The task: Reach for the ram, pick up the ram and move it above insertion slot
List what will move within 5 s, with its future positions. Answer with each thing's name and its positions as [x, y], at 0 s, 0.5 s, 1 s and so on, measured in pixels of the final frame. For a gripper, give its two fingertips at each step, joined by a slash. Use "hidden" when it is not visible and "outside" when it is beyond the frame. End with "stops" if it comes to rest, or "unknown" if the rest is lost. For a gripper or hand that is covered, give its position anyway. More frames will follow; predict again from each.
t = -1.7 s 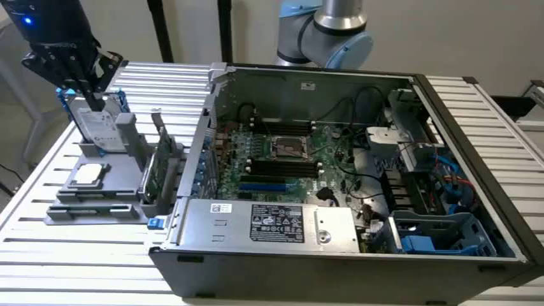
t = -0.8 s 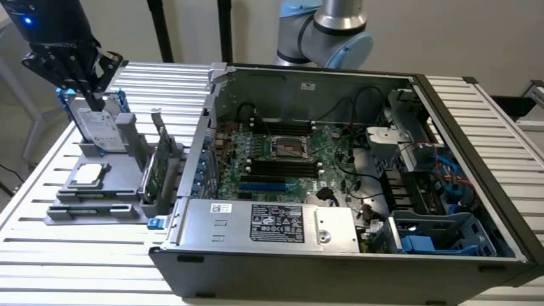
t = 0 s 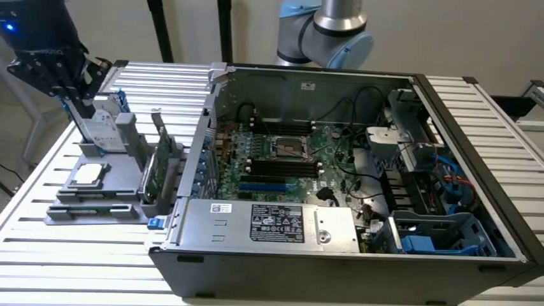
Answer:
gripper: [95, 113]/[95, 113] [83, 122]/[83, 122] [74, 133]/[74, 133] [67, 147]/[66, 147] [64, 152]/[63, 152] stops

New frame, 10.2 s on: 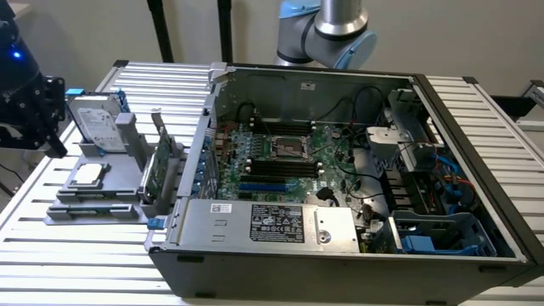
gripper: [60, 156]/[60, 156] [61, 156]/[61, 157] [63, 157]/[62, 157] [64, 157]/[64, 158] [66, 154]/[62, 161] [67, 153]/[60, 167] [65, 157]/[58, 172] [67, 161]/[61, 176] [69, 165]/[63, 180] [71, 169]/[66, 183] [74, 173]/[68, 187]

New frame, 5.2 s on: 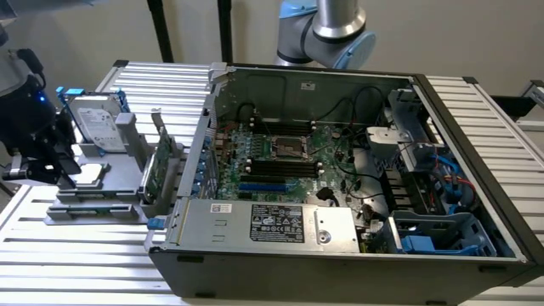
gripper: [75, 174]/[69, 189] [77, 178]/[72, 192] [80, 182]/[74, 195] [82, 185]/[77, 199] [84, 188]/[79, 202] [87, 191]/[82, 205] [90, 195]/[86, 208] [93, 198]/[89, 211] [95, 201]/[91, 214] [97, 203]/[93, 217] [98, 205]/[94, 219]

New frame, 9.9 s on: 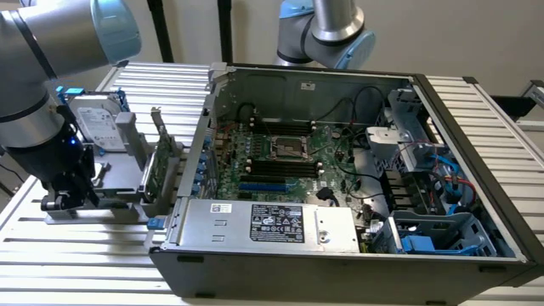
green RAM stick: [87, 205] [82, 199] [79, 192] [76, 185] [83, 176] [90, 166] [99, 157] [108, 149] [119, 139] [137, 135] [148, 133]
gripper: [94, 207]/[93, 209] [90, 203]/[90, 205] [85, 195]/[85, 197] [83, 188]/[82, 189] [88, 179]/[87, 181] [97, 171]/[96, 173] [107, 162]/[107, 164] [119, 152]/[118, 154] [132, 141]/[131, 143] [148, 134]/[148, 136] [167, 131]/[167, 133]

